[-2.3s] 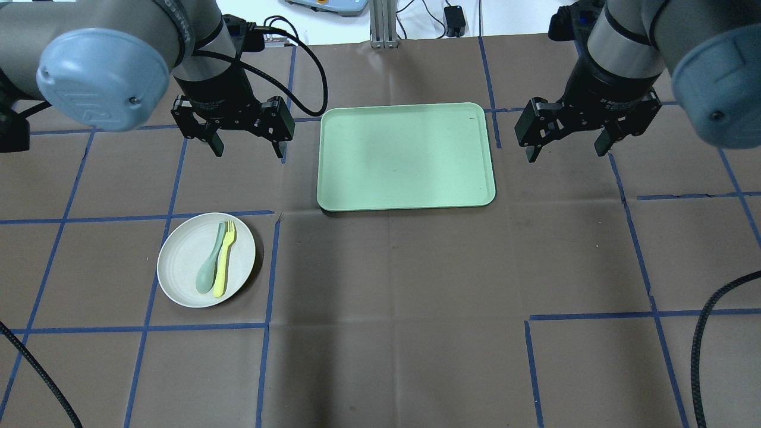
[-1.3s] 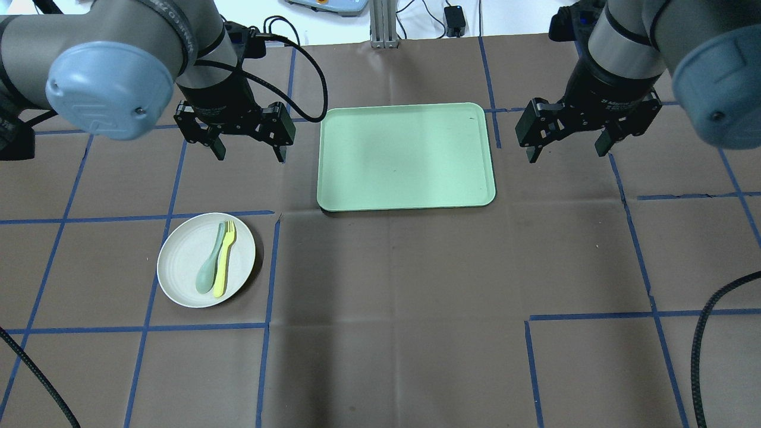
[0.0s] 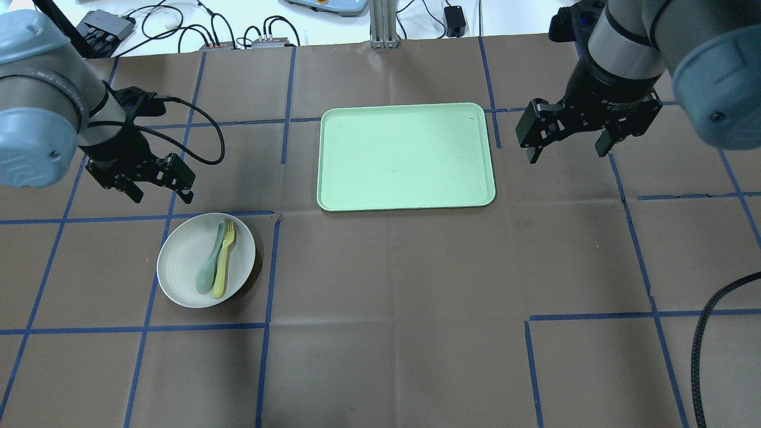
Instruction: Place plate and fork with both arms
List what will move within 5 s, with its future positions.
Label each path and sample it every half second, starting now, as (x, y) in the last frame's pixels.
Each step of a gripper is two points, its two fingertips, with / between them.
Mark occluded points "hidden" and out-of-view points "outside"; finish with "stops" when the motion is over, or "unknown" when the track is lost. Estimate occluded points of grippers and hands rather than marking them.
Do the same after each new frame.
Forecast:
white round plate: (206, 259) (206, 259) (206, 259) (206, 259) (208, 257) (224, 241) (259, 214) (318, 180) (373, 160) (391, 153) (405, 147)
yellow plastic fork: (224, 258) (224, 258) (224, 258) (224, 257) (226, 255) (242, 238) (275, 211) (332, 178) (387, 157) (403, 151) (417, 145)
pale green spoon: (210, 259) (210, 259) (210, 259) (211, 258) (213, 256) (229, 240) (263, 213) (320, 180) (375, 160) (392, 153) (405, 147)
robot's left gripper: (144, 199)/(190, 199) (133, 231)/(174, 232) (142, 247)/(175, 246) (158, 251)/(178, 249) (168, 253)/(176, 252) (176, 244)/(178, 244) (214, 216)/(216, 216) (276, 183)/(278, 182) (330, 164)/(332, 163) (355, 155)/(357, 154) (362, 149)/(364, 148)

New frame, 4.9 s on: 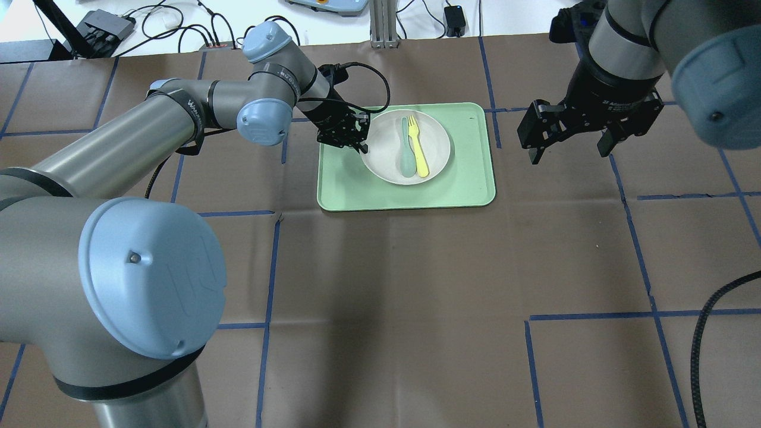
robot's left gripper: (362, 150)/(364, 149) (355, 151)/(372, 145) (324, 143)/(364, 130) (276, 131)/(327, 123) (230, 165)/(291, 161) (222, 206)/(280, 204) (212, 204)/(272, 202) (208, 207)/(268, 207) stops
robot's right gripper: (535, 158)/(598, 152) (536, 159)/(599, 152) (537, 159)/(599, 150) (537, 159)/(599, 150) (537, 153)/(598, 144) (518, 118)/(577, 109) (441, 89)/(491, 81) (413, 100)/(452, 93) (419, 116)/(441, 112) (421, 133)/(439, 129) (420, 144)/(437, 141)

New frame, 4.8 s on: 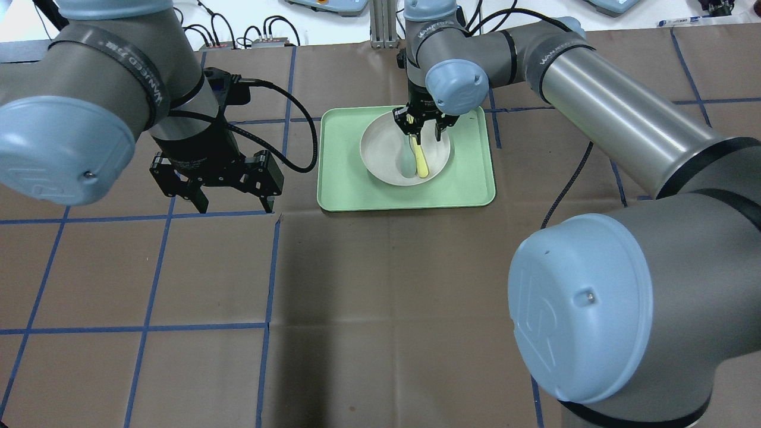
yellow plastic fork: (417, 145) (417, 145) (417, 145) (417, 145) (419, 144) (422, 142) (421, 135) (430, 124) (458, 125) (471, 139) (469, 147)
robot's right gripper: (421, 140)/(439, 137) (418, 146)/(436, 143) (417, 151)/(435, 147) (415, 153)/(432, 150) (415, 154)/(432, 151) (420, 151)/(427, 150) (420, 143)/(424, 142) (426, 130)/(429, 129) (463, 123)/(467, 123) (470, 148)/(473, 148) (467, 153)/(472, 153)

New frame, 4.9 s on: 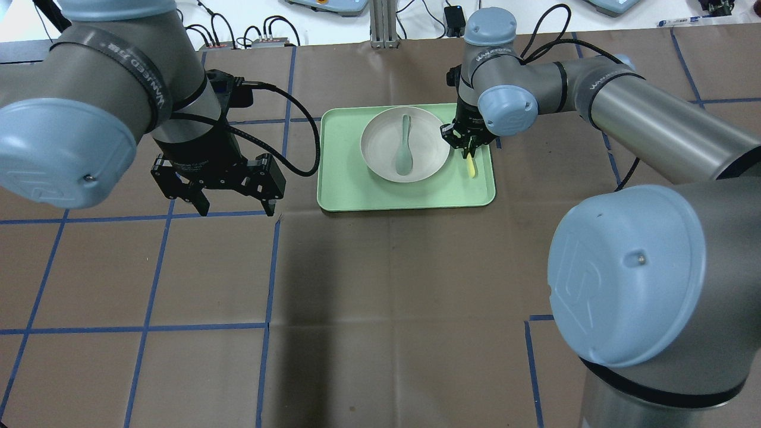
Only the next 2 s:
robot's right gripper: (467, 154)/(472, 153) (459, 144)/(486, 141) (475, 122)/(520, 114) (519, 117)/(573, 109) (530, 149)/(589, 140)

